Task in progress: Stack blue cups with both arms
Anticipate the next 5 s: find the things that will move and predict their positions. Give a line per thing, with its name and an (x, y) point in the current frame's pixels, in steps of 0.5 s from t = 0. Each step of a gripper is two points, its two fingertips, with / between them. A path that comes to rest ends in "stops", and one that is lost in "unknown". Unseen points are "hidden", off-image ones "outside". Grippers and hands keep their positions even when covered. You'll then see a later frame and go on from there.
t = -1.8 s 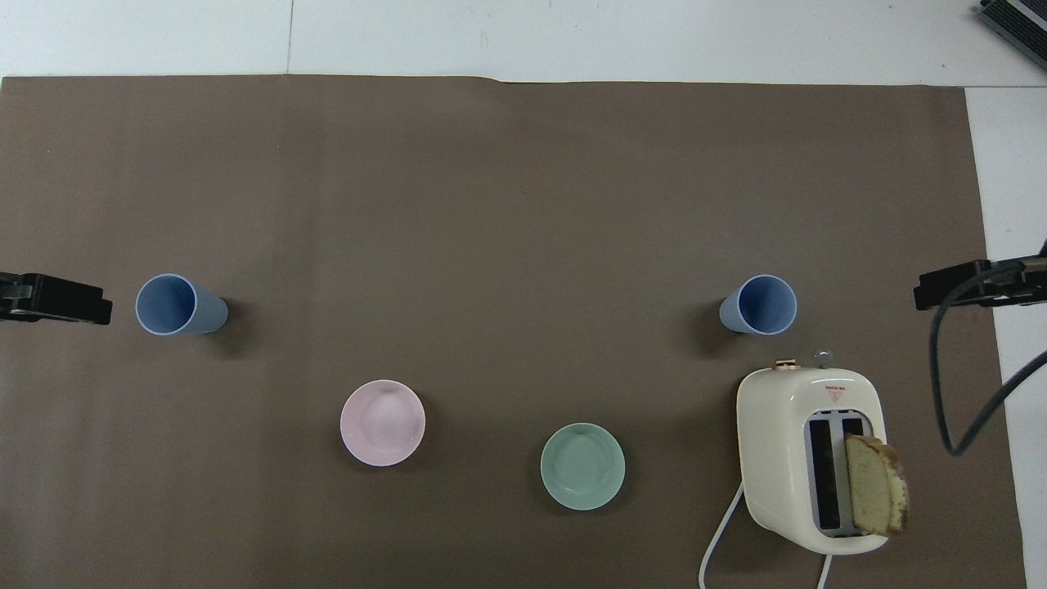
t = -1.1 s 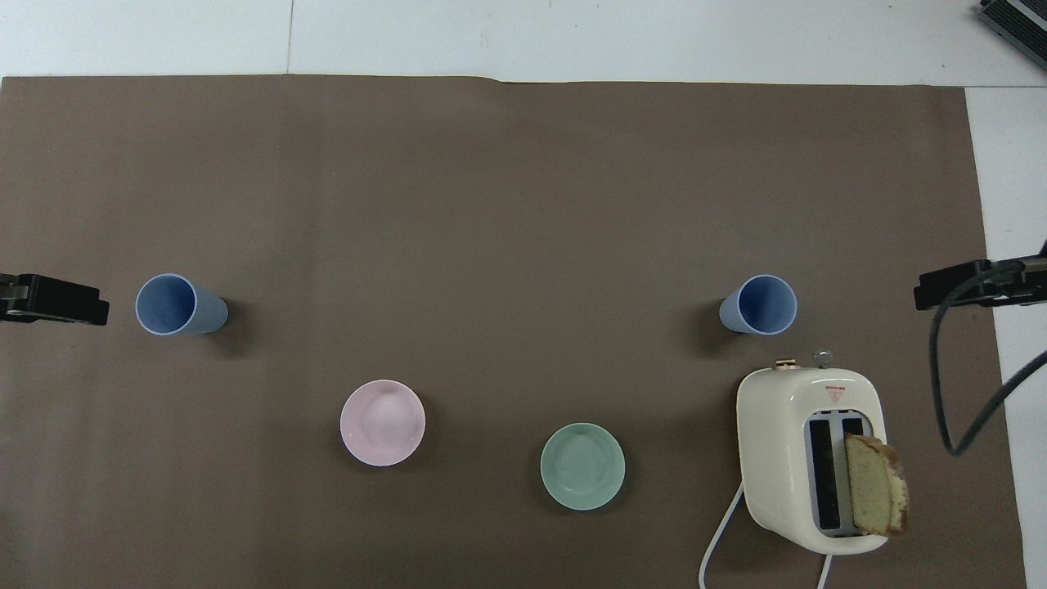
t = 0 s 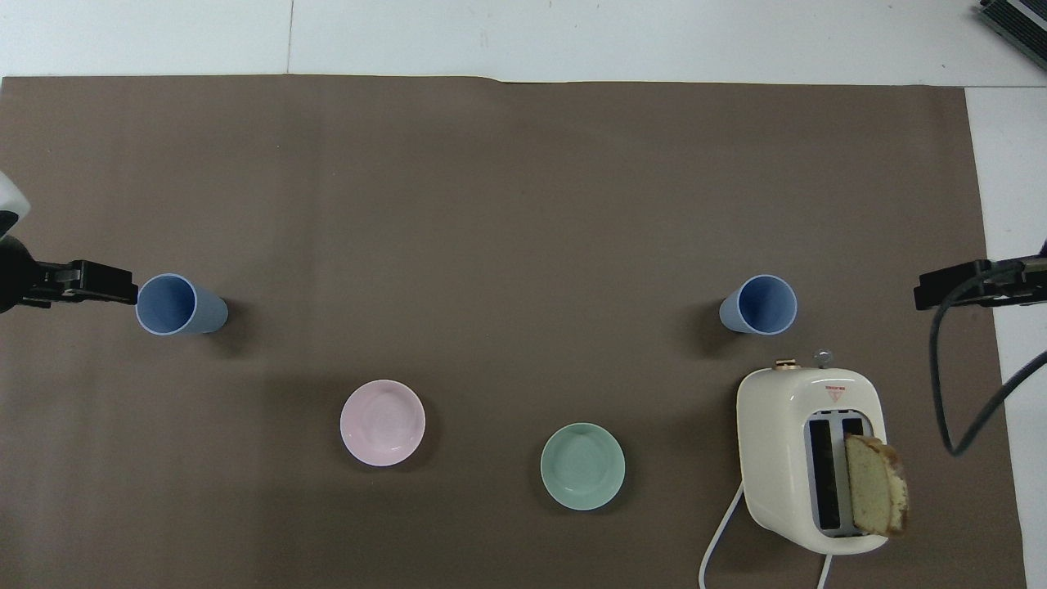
blue cup: (180, 304) (180, 304) (180, 304) (180, 298) (200, 245) (318, 230) (439, 253) (481, 264) stops
robot's left gripper: (128, 293)/(46, 297) (136, 267)/(68, 278) (164, 288)/(101, 299) (157, 298)/(143, 300) (147, 253)/(144, 253) (293, 232)/(290, 233) (433, 267)/(430, 268) (457, 274)/(455, 275) (467, 255)/(431, 264) (391, 226)/(324, 243) (259, 239)/(181, 243)

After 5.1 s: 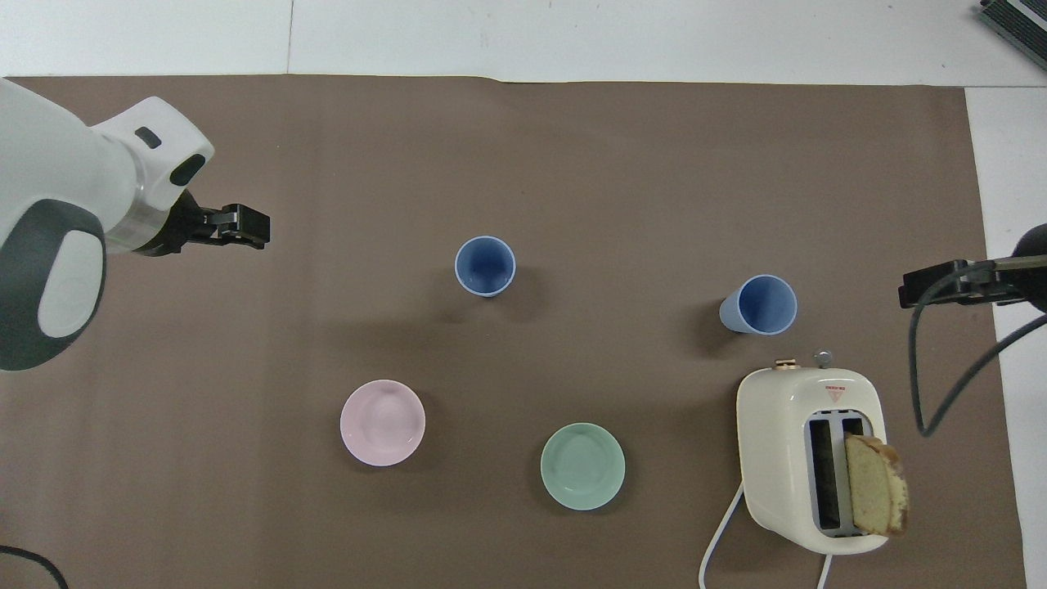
blue cup: (759, 304) (759, 304) (759, 304) (759, 305) (765, 309) (739, 294) (645, 262) (564, 254) (509, 263) (492, 265) (493, 266)
robot's left gripper: (247, 241)/(170, 244) (190, 267)/(106, 262) (136, 301)/(39, 294) (106, 297)/(11, 294) (110, 296)/(15, 295) (116, 296)/(21, 300) stops
robot's right gripper: (990, 294)/(901, 297) (874, 286)/(807, 288) (834, 292)/(773, 295) (827, 306)/(769, 309) (801, 309)/(785, 310) (760, 273)/(756, 273) (677, 242)/(672, 242) (577, 260)/(573, 260) (527, 266)/(522, 266) stops

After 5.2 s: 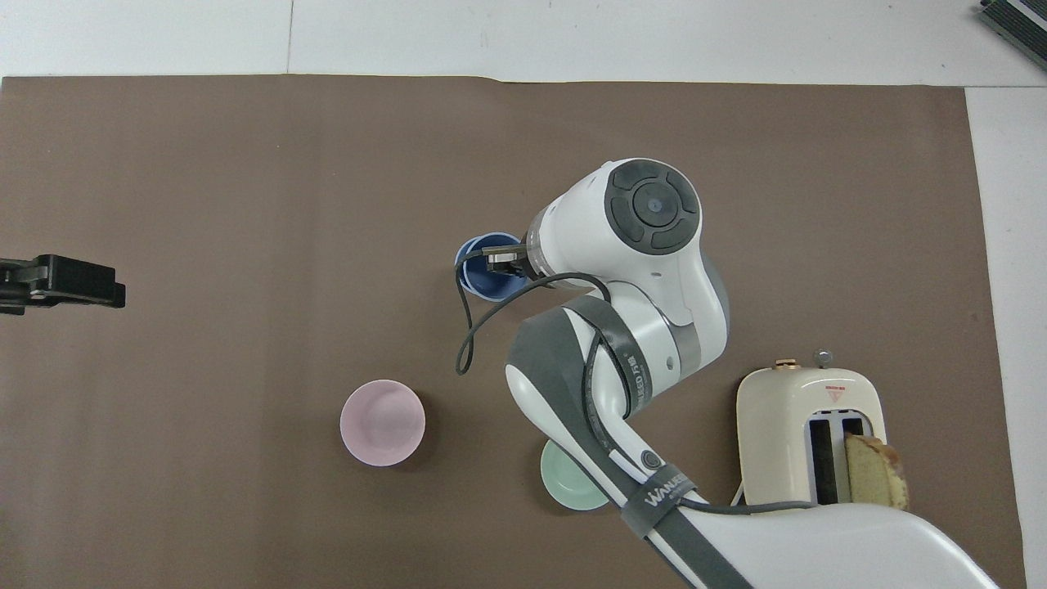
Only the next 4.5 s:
robot's right gripper: (526, 270)/(522, 270) (525, 268)/(520, 268) (548, 267)/(500, 268) (597, 247)/(533, 245) (727, 227)/(655, 230) (862, 235)/(779, 241) (899, 267)/(813, 272) (905, 270)/(818, 271) (916, 269)/(829, 269) (927, 269)/(840, 266)

